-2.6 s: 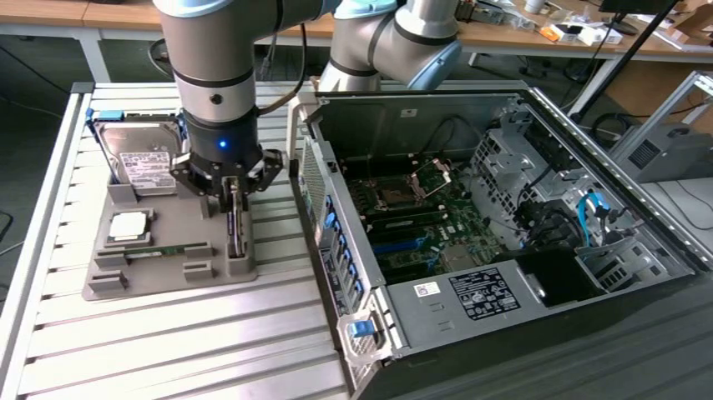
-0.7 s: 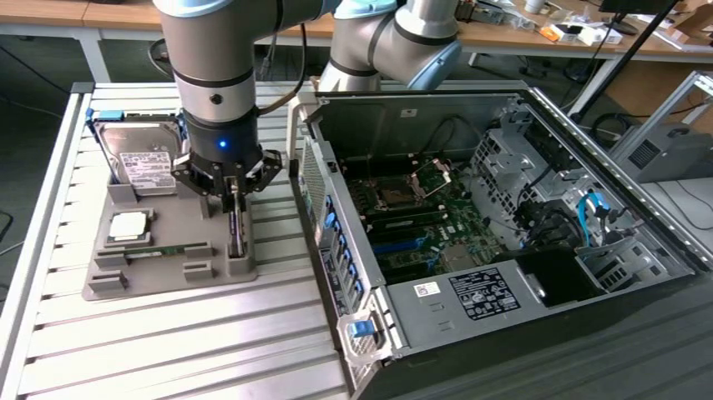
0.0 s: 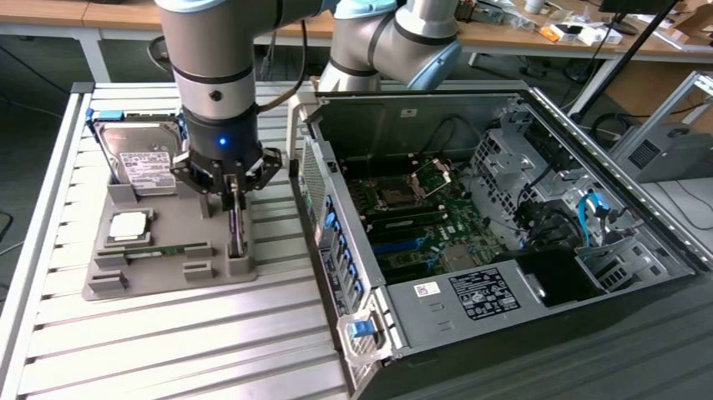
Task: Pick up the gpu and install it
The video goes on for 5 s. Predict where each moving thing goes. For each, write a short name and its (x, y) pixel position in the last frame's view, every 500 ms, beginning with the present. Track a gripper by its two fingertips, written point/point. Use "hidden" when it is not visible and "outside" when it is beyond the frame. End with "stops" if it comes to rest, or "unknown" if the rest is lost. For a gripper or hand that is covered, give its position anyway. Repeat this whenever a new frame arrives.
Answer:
graphics card: (236, 211) (235, 208) (235, 204) (234, 201) (234, 198) (233, 195) (233, 192) (232, 189) (232, 185) (232, 182) (231, 176)
gripper: (239, 204)/(227, 205) (239, 200)/(226, 201) (239, 196)/(226, 197) (238, 193)/(225, 194) (238, 190)/(225, 191) (238, 187)/(225, 188) (238, 184)/(224, 185) (237, 180)/(224, 181) (237, 177)/(224, 177) (237, 173)/(223, 173) (237, 167)/(223, 168)

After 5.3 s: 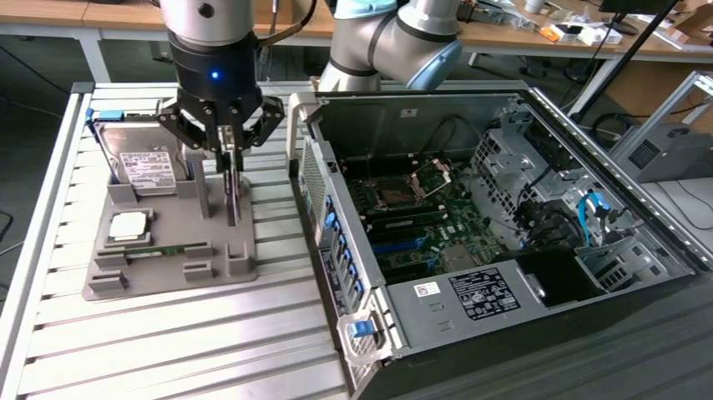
graphics card: (231, 172) (230, 167) (229, 160) (229, 153) (228, 146) (227, 140) (227, 134) (226, 127) (225, 121) (225, 113) (224, 106)
gripper: (236, 164)/(222, 165) (236, 159)/(222, 159) (236, 153)/(221, 154) (235, 146)/(220, 147) (235, 138)/(219, 139) (234, 132)/(219, 133) (234, 127)/(218, 127) (233, 121)/(217, 121) (233, 113)/(217, 114) (232, 106)/(216, 106) (232, 99)/(215, 99)

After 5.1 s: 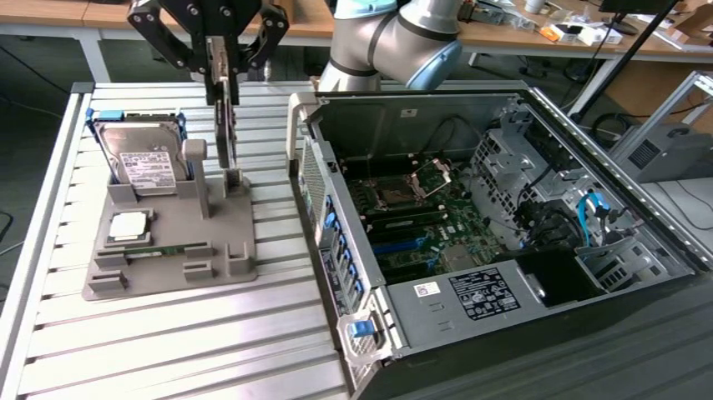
graphics card: (224, 104) (223, 101) (224, 99) (228, 101) (232, 103) (238, 105) (245, 107) (252, 108) (258, 109) (264, 111) (271, 112)
gripper: (232, 97)/(215, 98) (231, 93)/(214, 93) (231, 93)/(215, 93) (235, 96)/(218, 96) (241, 98)/(224, 99) (247, 100)/(230, 100) (253, 102)/(237, 102) (261, 103)/(244, 103) (267, 104)/(250, 104) (272, 105)/(256, 106) (278, 107)/(261, 107)

